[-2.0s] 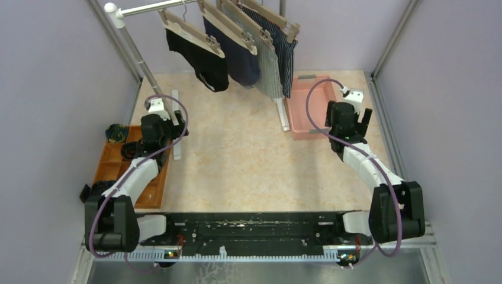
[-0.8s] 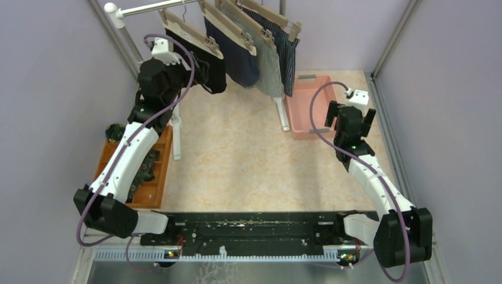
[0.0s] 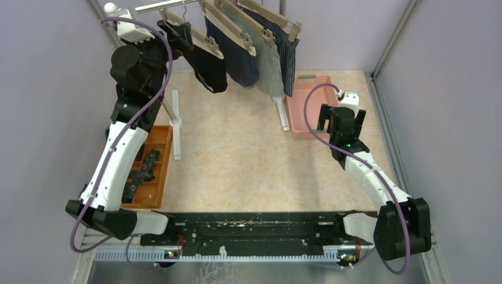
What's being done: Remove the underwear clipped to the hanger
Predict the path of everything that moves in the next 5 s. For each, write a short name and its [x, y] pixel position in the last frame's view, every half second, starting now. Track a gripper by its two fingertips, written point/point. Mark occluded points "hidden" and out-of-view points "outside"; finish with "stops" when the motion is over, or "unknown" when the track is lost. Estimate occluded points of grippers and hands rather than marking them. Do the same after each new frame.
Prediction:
black underwear with cream waistband: [198, 57] [198, 58] [198, 58] [197, 58] [195, 59] [192, 60] [200, 61] [197, 56] [194, 58] [191, 51] [198, 43]
beige clip hanger of the black underwear: [189, 27] [189, 27] [189, 27] [189, 28] [187, 30] [186, 33] [187, 34] [184, 34] [181, 33] [178, 32] [182, 29]
robot's left gripper: [164, 31]/[188, 23] [174, 25]/[198, 15] [174, 36]/[197, 24] [181, 39]/[205, 27] [171, 39]/[194, 25] [167, 48]/[190, 35] [166, 22]/[189, 10] [169, 34]/[184, 24] [171, 39]/[185, 31] [180, 39]/[184, 37] [184, 33]/[186, 33]

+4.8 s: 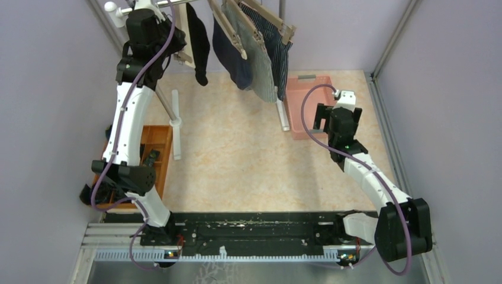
black underwear with cream waistband: [196, 43] [202, 43] [191, 44] [190, 61] [202, 100] [211, 132] [220, 151] [231, 155] [242, 146] stops
beige clip hanger of the black underwear: [179, 29] [188, 28] [183, 30] [179, 45] [189, 80] [203, 114] [214, 136] [223, 139] [232, 130] stops
robot's left gripper: [181, 35]/[183, 34] [193, 33]/[195, 32] [180, 29]/[182, 29] [180, 46]/[182, 46] [188, 93]/[190, 94] [201, 127]/[203, 128] [208, 148]/[209, 150] [213, 149]/[214, 151] [223, 141]/[223, 142] stops
robot's right gripper: [321, 116]/[346, 119] [319, 119]/[343, 122] [316, 119]/[340, 121] [311, 109]/[335, 110] [307, 97]/[331, 97] [292, 103]/[314, 97] [271, 106]/[282, 91] [264, 109]/[263, 91] [258, 115]/[257, 98] [257, 115]/[257, 102] [256, 109]/[256, 105]

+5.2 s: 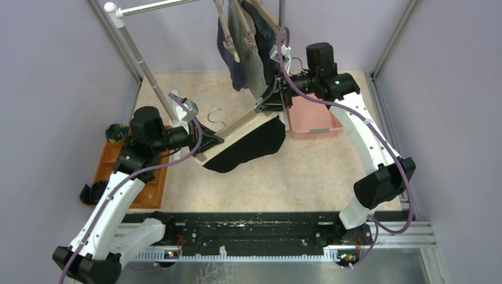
black underwear with cream waistband: [242, 143] [240, 147] [236, 151] [232, 158] stops
beige clip hanger of the black underwear: [232, 127] [231, 131] [228, 136] stops
robot's left gripper: [223, 138]/[224, 140] [222, 145]/[223, 146] [219, 145]/[220, 147] [217, 150]/[218, 152] [217, 150]/[217, 151] [217, 147]/[217, 149] stops
robot's right gripper: [255, 109]/[255, 105] [255, 110]/[259, 93] [258, 118]/[265, 92] [259, 134]/[262, 110] [257, 136]/[259, 113] [256, 135]/[257, 115] [256, 134]/[258, 119] [257, 129]/[258, 123] stops

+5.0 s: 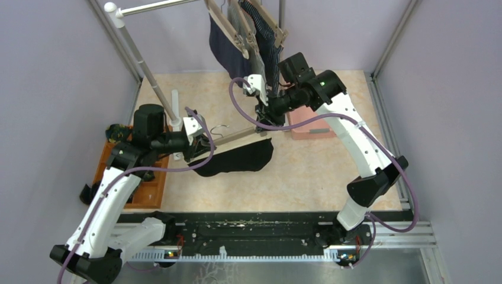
robot's right gripper: [256, 131]/[256, 124] [256, 135]/[258, 114] [257, 138]/[258, 116] [256, 138]/[256, 118] [256, 139]/[256, 119] [256, 141]/[257, 123] [256, 138]/[256, 120] [255, 136]/[256, 119] [254, 136]/[256, 118] [253, 133]/[255, 117] [255, 128]/[256, 119]

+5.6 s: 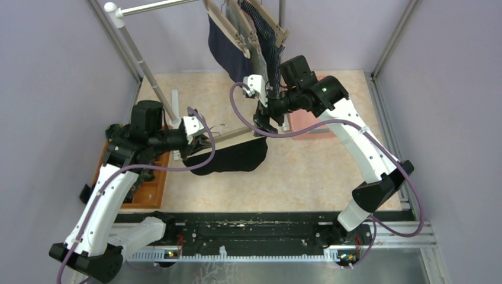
black underwear with cream waistband: [226, 154] [227, 153] [228, 153] [201, 171] [199, 176] [209, 161] [216, 153] [224, 149] [229, 144] [234, 150] [233, 146]
beige clip hanger of the black underwear: [223, 137] [224, 137] [224, 137] [225, 136] [221, 133] [219, 107] [223, 95] [228, 91] [230, 85] stops
robot's left gripper: [212, 143]/[213, 145] [210, 143]/[211, 145] [212, 144]/[212, 146] [212, 142]/[212, 144] [212, 140]/[212, 142] [209, 116]/[210, 118] [213, 106]/[215, 108] [223, 104]/[224, 106] [224, 99]/[225, 101] [228, 104]/[229, 106] [229, 103]/[230, 104]
robot's right gripper: [254, 135]/[256, 114] [253, 134]/[254, 117] [253, 131]/[252, 117] [252, 125]/[252, 123] [252, 127]/[255, 108] [254, 114]/[262, 94] [246, 104]/[252, 91] [236, 86]/[237, 81] [240, 89]/[241, 78] [239, 79]/[239, 70] [238, 82]/[237, 72]

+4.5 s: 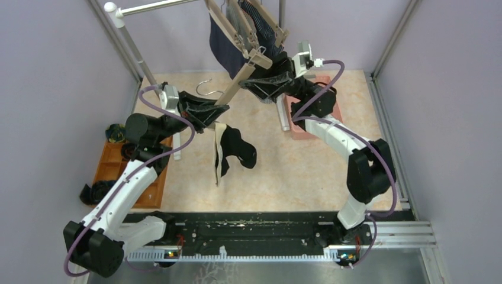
black underwear with cream waistband: [234, 150] [233, 146] [235, 145] [237, 143] [235, 146] [239, 145] [242, 140] [243, 140] [242, 137] stops
beige clip hanger of the black underwear: [232, 87] [233, 87] [234, 85] [234, 84] [232, 85] [235, 84] [240, 79] stops
robot's left gripper: [228, 104]/[229, 106] [229, 103]/[230, 105] [230, 101]/[231, 103] [231, 100]/[232, 102] [225, 99]/[229, 106] [218, 100]/[224, 109] [216, 107]/[222, 114] [212, 103]/[223, 116] [214, 104]/[224, 115] [217, 105]/[226, 117] [220, 109]/[224, 115]
robot's right gripper: [240, 80]/[239, 69] [238, 81]/[237, 72] [237, 84]/[235, 75] [233, 84]/[233, 82] [230, 86]/[230, 84] [235, 82]/[235, 81] [240, 77]/[240, 76] [240, 77]/[240, 76] stops

